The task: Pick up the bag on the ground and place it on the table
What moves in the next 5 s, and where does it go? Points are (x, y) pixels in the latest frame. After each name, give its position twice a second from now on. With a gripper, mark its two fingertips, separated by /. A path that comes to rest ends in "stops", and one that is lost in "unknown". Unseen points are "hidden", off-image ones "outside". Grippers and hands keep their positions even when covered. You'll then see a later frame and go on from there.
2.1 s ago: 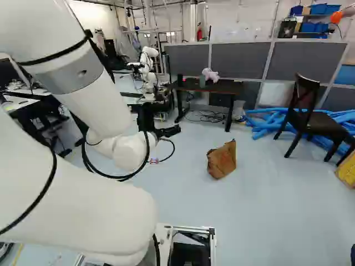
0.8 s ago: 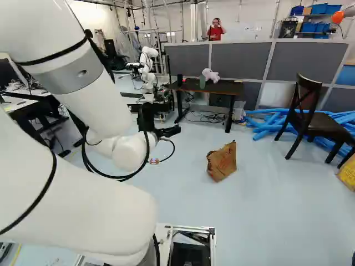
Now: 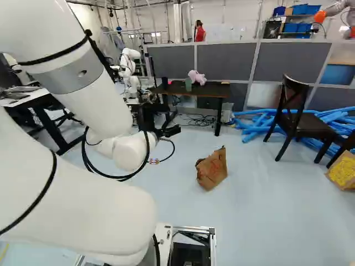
brown paper bag: (212, 170) (201, 175) (191, 182) (190, 190) stops
black gripper with orange fingertips: (141, 142)/(152, 139) (141, 142)/(152, 139) (141, 142)/(152, 139) (142, 140)/(153, 137) (147, 136)/(158, 134) (155, 132)/(167, 131) (164, 131)/(175, 131) (171, 133)/(182, 135) (176, 139)/(186, 142) (180, 147)/(189, 151) (184, 155)/(192, 159)

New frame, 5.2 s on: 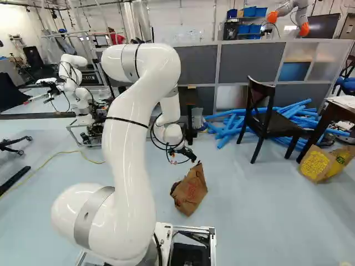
black gripper with orange fingertips: (186, 158)/(194, 163) (184, 164)/(193, 170) (182, 171)/(192, 176) (181, 176)/(192, 182) (183, 178)/(194, 183) (183, 179)/(195, 184) (184, 180)/(195, 185) (185, 182)/(192, 185) (187, 182)/(189, 183) (186, 181)/(189, 182) (186, 178)/(189, 180)

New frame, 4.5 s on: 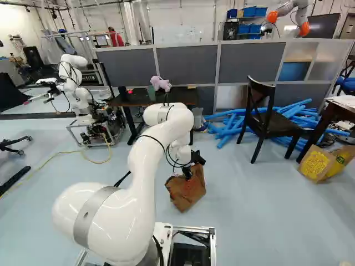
brown paper bag: (186, 188) (186, 185) (183, 185) (180, 185) (177, 185) (173, 186) (170, 187) (168, 187) (167, 186) (166, 185) (165, 182)
black gripper with orange fingertips: (186, 181)/(189, 182) (186, 178)/(189, 180) (184, 177)/(186, 179) (181, 177)/(183, 179) (177, 177)/(179, 179) (173, 178)/(175, 180) (169, 180)/(171, 181) (167, 179)/(169, 181) (165, 178)/(168, 180) (165, 176)/(167, 178) (165, 174)/(167, 176)

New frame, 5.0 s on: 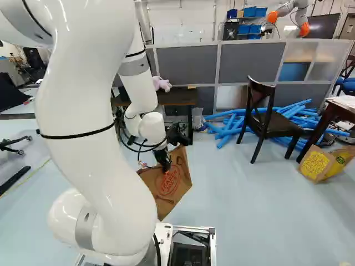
brown paper bag: (165, 182) (164, 180) (163, 178) (161, 175) (161, 171) (161, 167) (162, 161) (164, 154) (166, 147) (167, 140) (165, 139)
black gripper with orange fingertips: (165, 174)/(167, 176) (165, 172)/(168, 173) (165, 169)/(168, 171) (165, 167)/(168, 168) (166, 163)/(169, 164) (167, 159)/(169, 160) (167, 153)/(170, 155) (169, 145)/(172, 147) (171, 137)/(174, 139) (172, 130)/(175, 131) (171, 127)/(174, 129)

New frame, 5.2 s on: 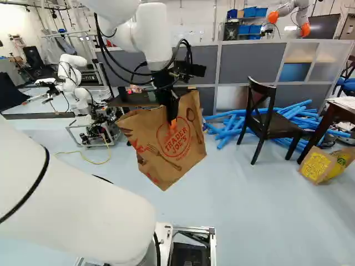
brown paper bag: (165, 139) (165, 139) (165, 139) (165, 139) (165, 139) (165, 139) (165, 139) (165, 139) (166, 137) (168, 134) (170, 129)
black gripper with orange fingertips: (171, 127)/(174, 129) (171, 127)/(174, 129) (171, 127)/(174, 129) (171, 127)/(174, 129) (171, 127)/(174, 129) (171, 127)/(174, 129) (171, 127)/(174, 129) (171, 127)/(174, 129) (171, 126)/(174, 127) (173, 122)/(176, 124) (175, 118)/(178, 119)

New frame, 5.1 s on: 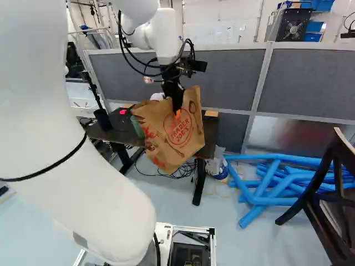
brown paper bag: (171, 129) (174, 125) (177, 122) (180, 121) stops
black gripper with orange fingertips: (175, 117)/(178, 119) (178, 113)/(180, 114) (180, 110)/(182, 112) (182, 109)/(184, 111) (185, 111)/(187, 112) (182, 110)/(190, 113) (178, 107)/(194, 111) (175, 103)/(197, 109) (175, 99)/(196, 104) (173, 95)/(194, 100) (171, 92)/(193, 97)

